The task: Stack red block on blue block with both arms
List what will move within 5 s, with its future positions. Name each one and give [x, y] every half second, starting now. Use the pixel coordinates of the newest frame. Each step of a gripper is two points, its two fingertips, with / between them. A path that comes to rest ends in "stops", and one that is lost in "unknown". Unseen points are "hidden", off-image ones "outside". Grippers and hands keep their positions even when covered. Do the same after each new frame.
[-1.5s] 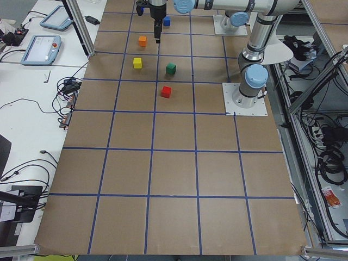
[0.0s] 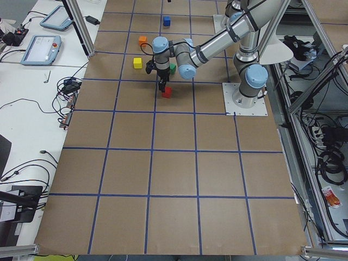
red block: [166, 92] [165, 89] [164, 85] [163, 82] [160, 66] [158, 52] [161, 53] stops
left gripper: [162, 92]/[164, 86] [161, 90]/[164, 85] [161, 88]/[163, 83] [160, 86]/[163, 81] [158, 70]/[160, 65] [157, 56]/[158, 51] [159, 57]/[161, 52] [157, 55]/[158, 50] [153, 53]/[154, 48] [154, 47]/[154, 42] [155, 41]/[155, 36]
right gripper: [169, 2]/[169, 0] [169, 2]/[169, 0] [169, 3]/[169, 0] [169, 3]/[169, 0] [168, 3]/[168, 0] [168, 3]/[168, 0] [168, 3]/[168, 0] [168, 4]/[168, 1] [168, 5]/[168, 2] [167, 16]/[167, 11] [165, 27]/[165, 23]

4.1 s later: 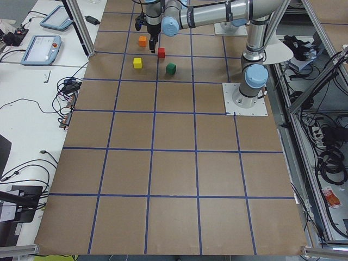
left gripper: [153, 53]/[153, 47] [154, 46]/[154, 41] [155, 41]/[155, 36] [157, 41]/[157, 35] [157, 41]/[157, 36] stops
right gripper: [168, 5]/[168, 2] [167, 17]/[167, 13] [165, 29]/[165, 24] [166, 41]/[166, 36] [164, 46]/[164, 41] [163, 51]/[163, 45] [161, 55]/[162, 50] [161, 55]/[162, 51] [160, 50]/[160, 46] outside outside

